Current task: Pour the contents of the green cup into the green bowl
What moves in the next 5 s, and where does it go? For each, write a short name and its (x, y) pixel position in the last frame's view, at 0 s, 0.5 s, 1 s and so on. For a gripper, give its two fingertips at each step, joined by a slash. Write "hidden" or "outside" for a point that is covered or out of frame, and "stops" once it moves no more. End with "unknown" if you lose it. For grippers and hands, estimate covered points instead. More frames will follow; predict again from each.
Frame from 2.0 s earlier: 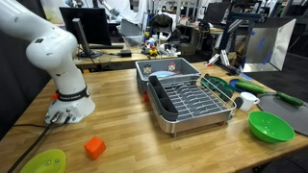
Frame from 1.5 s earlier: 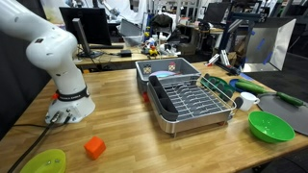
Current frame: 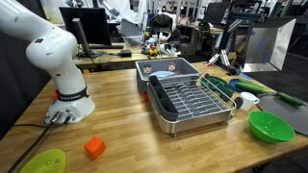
gripper: outside outside outside (302, 60)/(287, 58) (296, 61)/(281, 58) (296, 61)/(281, 58) (290, 63)/(276, 61) (274, 62)/(260, 62) (268, 63)/(254, 62) (268, 63)/(254, 63) (257, 67)/(243, 66)

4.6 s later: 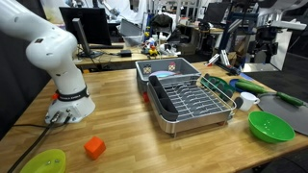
gripper: (267, 63)/(253, 63) (254, 69)/(240, 68) (244, 78)/(229, 75) (241, 84)/(226, 80) (241, 84)/(226, 80) (238, 89)/(223, 84) (235, 90)/(221, 84) (234, 93)/(219, 87) (233, 95)/(219, 88) (231, 96)/(217, 90) (230, 96)/(219, 90)

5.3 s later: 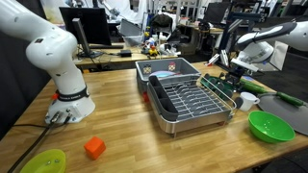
dark green cup: (226, 92) (233, 85) (238, 78) (238, 75) (238, 78) (239, 81) (243, 83) (249, 84) (257, 85) (264, 86) (280, 96)
gripper: (230, 95)/(219, 90) (237, 91)/(225, 86) (244, 80)/(232, 76) (243, 79)/(231, 74) (243, 80)/(231, 75) (243, 87)/(231, 80) (249, 90)/(235, 83) (249, 90)/(236, 83) (253, 92)/(239, 84) (270, 93)/(254, 85) (288, 102)/(268, 94)

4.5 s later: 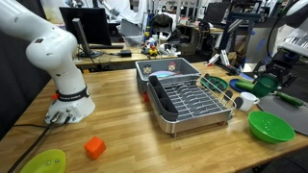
dark green cup: (265, 86) (281, 97) (290, 104) (296, 109) (298, 111) (297, 109) (299, 108) (297, 106) (298, 107) (299, 108) (301, 110)
beige cereal pieces: hidden (286, 102) (290, 106) (296, 113) (297, 115) (296, 114) (297, 112) (295, 110) (296, 111) (297, 112) (298, 114)
gripper: (271, 92)/(255, 85) (289, 103)/(269, 95) (306, 113)/(283, 105) outside/(288, 110) outside/(291, 115) outside/(291, 112) outside/(295, 112) outside/(294, 110) outside/(293, 110) outside/(293, 110) outside/(300, 114)

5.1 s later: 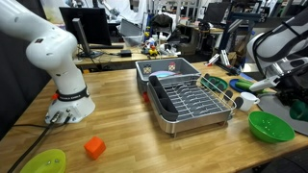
dark green cup: (301, 111) (301, 112) (301, 109) (301, 106) (300, 103) (299, 101) (297, 100) (297, 99) (301, 98) stops
beige cereal pieces: (299, 114) (295, 117) (271, 127) (269, 128) (267, 129) stops
gripper: outside/(301, 114) outside/(302, 113) outside/(303, 108) outside/(302, 104) outside/(302, 101) outside/(301, 100) outside/(299, 100) outside/(295, 104) outside/(294, 103) outside/(297, 99) outside/(295, 99)

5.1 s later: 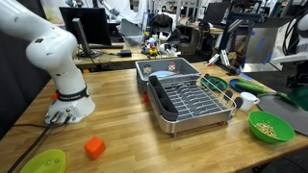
dark green cup: (301, 96) (298, 94) (295, 91) (292, 88) (290, 85) (284, 81) (269, 78) (253, 80) (246, 82) (244, 83) (241, 85)
gripper: outside/(295, 99) outside/(291, 96) outside/(291, 88) (298, 92)/(282, 86) (298, 91)/(282, 86) (291, 83)/(276, 77) (273, 82)/(261, 76) (257, 84)/(246, 78) (252, 86)/(240, 81) (253, 86)/(241, 81) (251, 87)/(238, 82)

